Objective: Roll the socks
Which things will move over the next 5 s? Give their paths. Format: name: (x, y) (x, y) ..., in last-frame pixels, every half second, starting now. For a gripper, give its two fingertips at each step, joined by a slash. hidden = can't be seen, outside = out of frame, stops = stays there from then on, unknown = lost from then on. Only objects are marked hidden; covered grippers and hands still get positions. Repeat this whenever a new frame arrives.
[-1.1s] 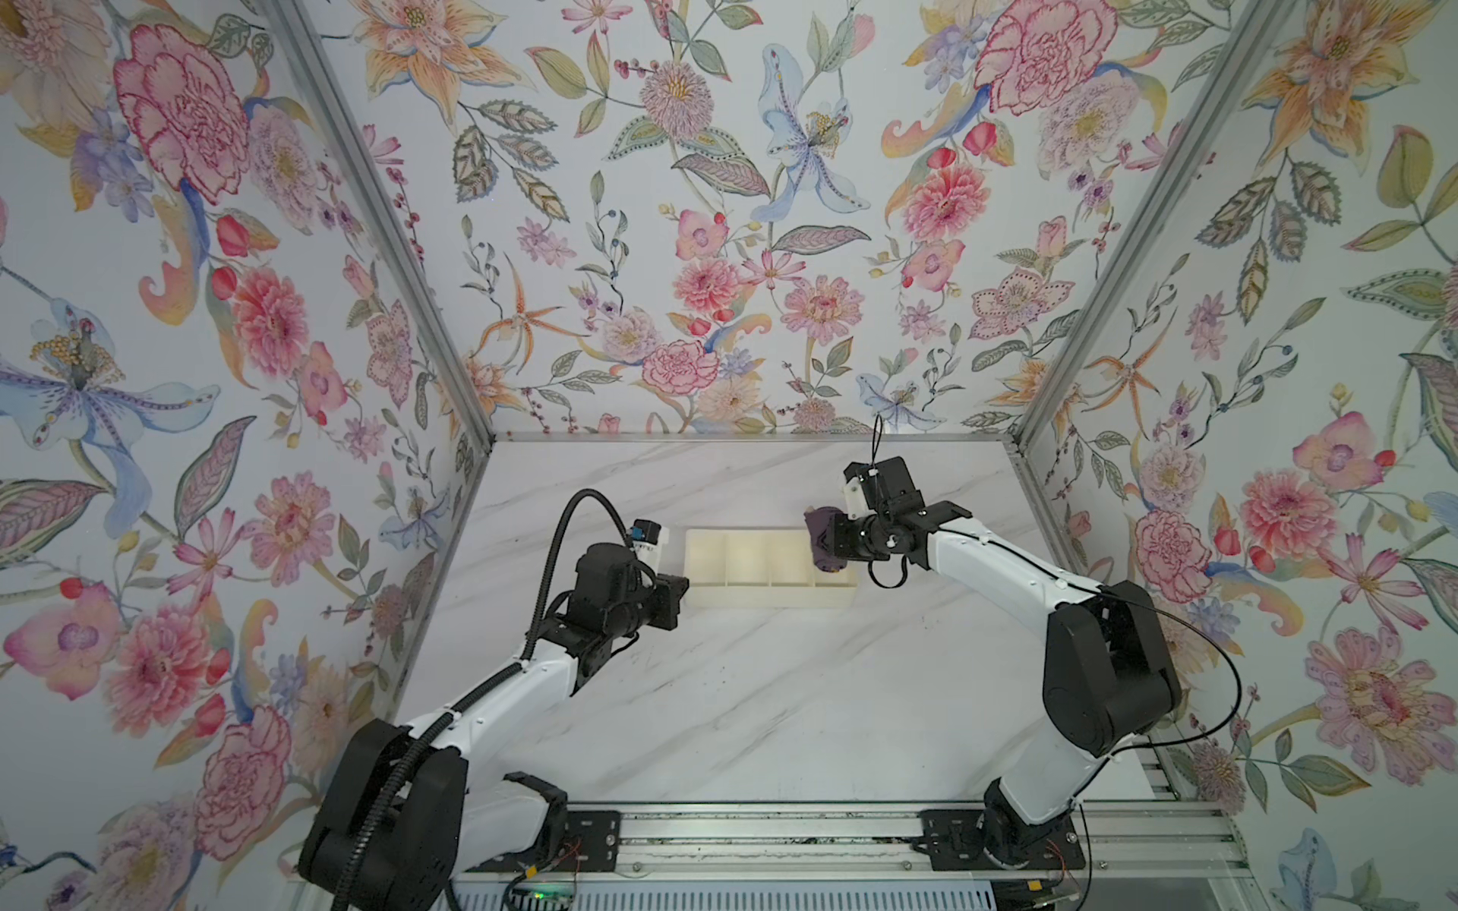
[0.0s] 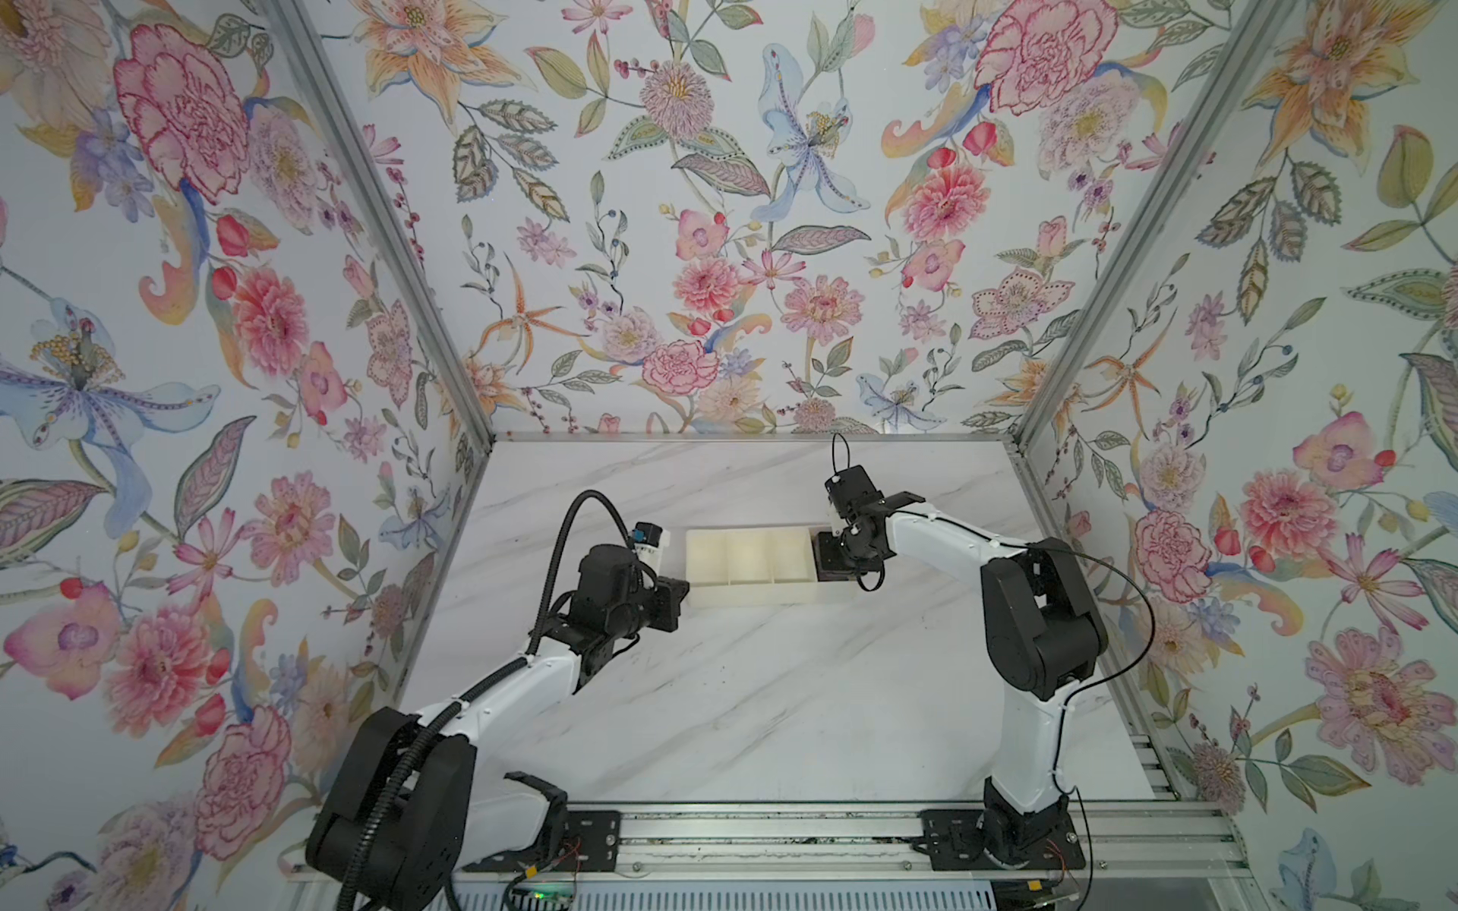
robot's left gripper: (686, 586)/(687, 586) (685, 587)/(686, 587) (682, 591)/(685, 591) (682, 592)/(685, 592) (665, 584)/(672, 585) (634, 569)/(655, 573) (576, 562)/(633, 564) (530, 583)/(595, 574) (499, 590)/(563, 575) (519, 571)/(580, 565) (517, 558)/(578, 552)
robot's right gripper: (823, 567)/(834, 568) (824, 568)/(836, 567) (820, 566)/(844, 563) (815, 553)/(844, 548) (845, 534)/(878, 532) (973, 558)/(1013, 571) (977, 572)/(1019, 584) (949, 567)/(991, 573) stops

